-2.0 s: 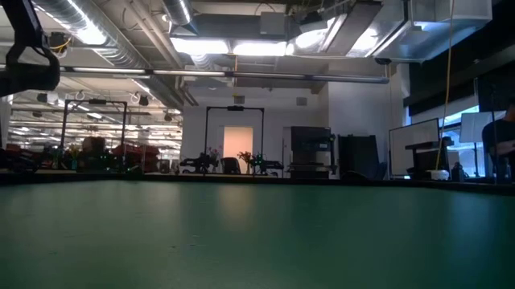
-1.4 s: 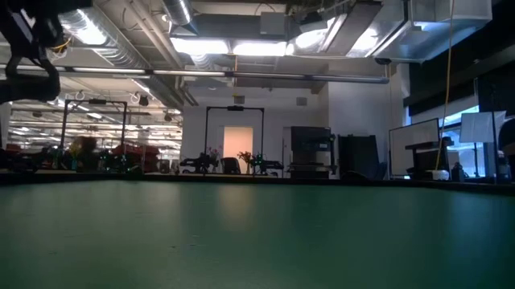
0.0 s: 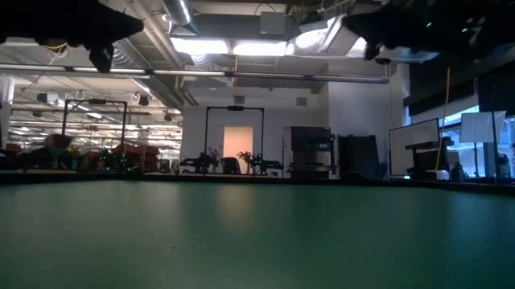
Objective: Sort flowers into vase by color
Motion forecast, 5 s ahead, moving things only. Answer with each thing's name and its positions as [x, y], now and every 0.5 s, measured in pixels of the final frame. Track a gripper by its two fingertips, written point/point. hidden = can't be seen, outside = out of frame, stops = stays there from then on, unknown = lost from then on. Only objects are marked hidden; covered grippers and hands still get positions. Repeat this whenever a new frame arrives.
robot's left gripper: [143, 26]/[143, 26] [138, 21]/[138, 20] [145, 37]/[144, 37] [144, 14]/[144, 14] [148, 56]/[147, 56] [143, 68]/[143, 68] [137, 65]/[137, 65] [137, 76]/[137, 76] stops
robot's right gripper: [339, 17]/[339, 18] outside [410, 24]/[410, 24] [415, 26]/[415, 26] [402, 73]/[402, 73] [392, 91]/[392, 92] [399, 85]/[399, 86] stops

